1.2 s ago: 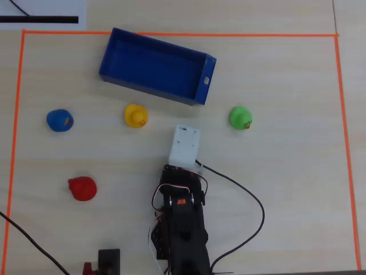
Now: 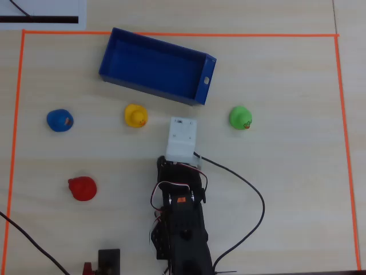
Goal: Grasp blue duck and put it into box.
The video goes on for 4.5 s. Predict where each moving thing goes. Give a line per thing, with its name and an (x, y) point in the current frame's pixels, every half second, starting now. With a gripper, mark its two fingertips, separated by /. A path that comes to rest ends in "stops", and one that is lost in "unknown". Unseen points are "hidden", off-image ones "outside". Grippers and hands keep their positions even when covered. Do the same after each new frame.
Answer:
blue rubber duck: (60, 120) hidden hidden hidden hidden (102, 58) hidden hidden hidden (164, 64)
black robot gripper: (161, 158)/(182, 167) (96, 142)/(126, 144) (32, 126)/(71, 121) (45, 123)/(71, 120) (63, 108)/(79, 108) (107, 59)/(123, 64) (159, 68)/(173, 75) (165, 108)/(175, 113) (171, 149)/(178, 151) (176, 181)/(180, 182)

